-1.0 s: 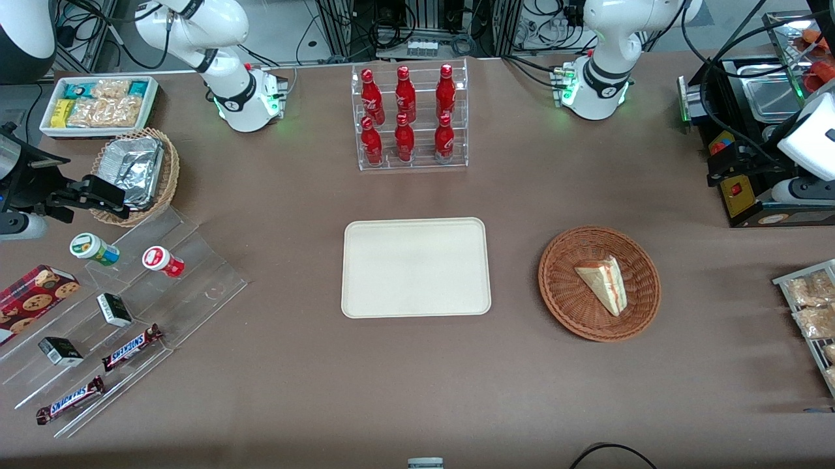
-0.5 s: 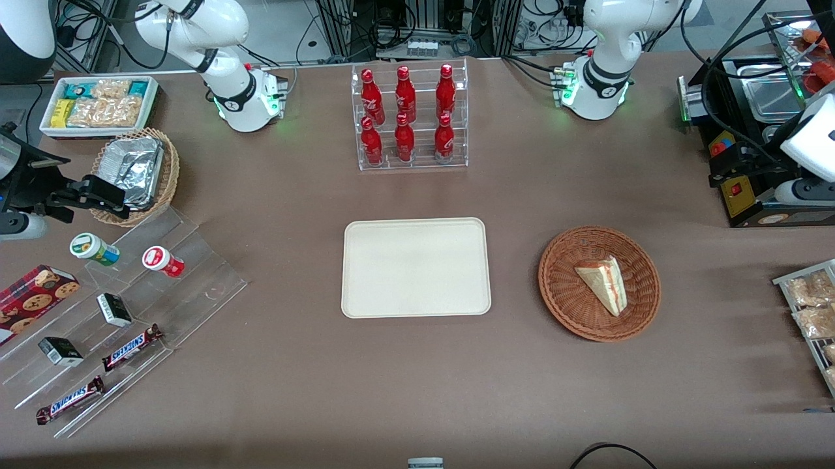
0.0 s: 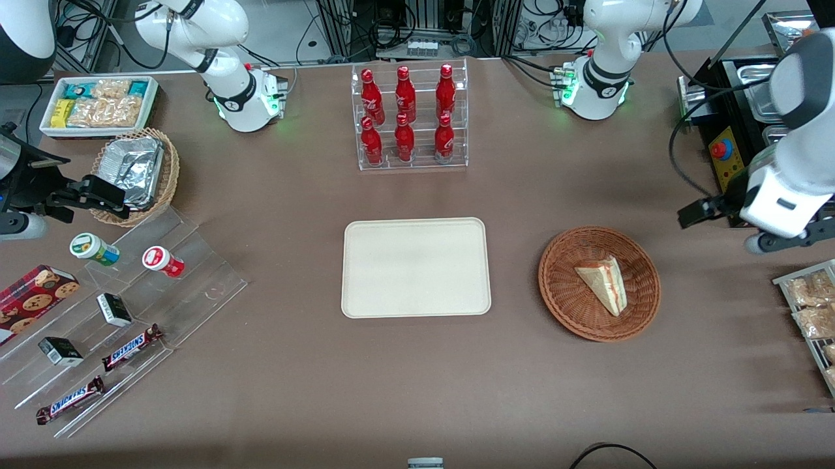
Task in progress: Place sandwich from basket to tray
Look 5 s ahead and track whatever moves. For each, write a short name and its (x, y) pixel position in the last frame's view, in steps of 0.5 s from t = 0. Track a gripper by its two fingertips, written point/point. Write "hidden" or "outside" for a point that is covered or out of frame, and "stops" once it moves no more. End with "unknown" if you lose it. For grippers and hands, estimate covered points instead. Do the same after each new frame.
triangular sandwich: (604, 283) (604, 283) (604, 283) (604, 283) (604, 284) (602, 276) (568, 258) (482, 261) (433, 266) (425, 270) (426, 271)
gripper: (684, 222)/(730, 210) (638, 256)/(672, 235) (604, 276)/(634, 256) (595, 276)/(623, 257) (598, 275)/(616, 263) (609, 269)/(615, 264) (566, 234)/(571, 232) (470, 236)/(476, 235) (422, 242)/(427, 241) (422, 250)/(427, 249) (421, 254)/(431, 253)

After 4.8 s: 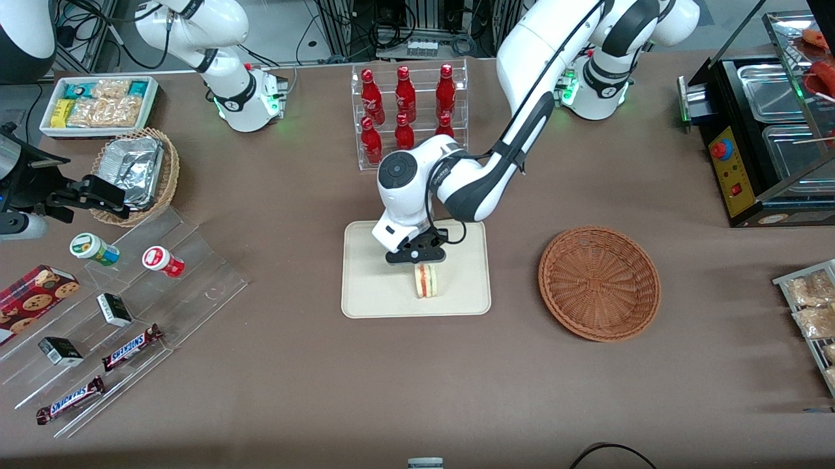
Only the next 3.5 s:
gripper: (423, 252)/(428, 252) (415, 254)/(438, 252) (436, 238)/(477, 229) (508, 228)/(554, 216) (600, 220)/(653, 210) (700, 194)/(757, 193) (704, 188)/(760, 189) unknown

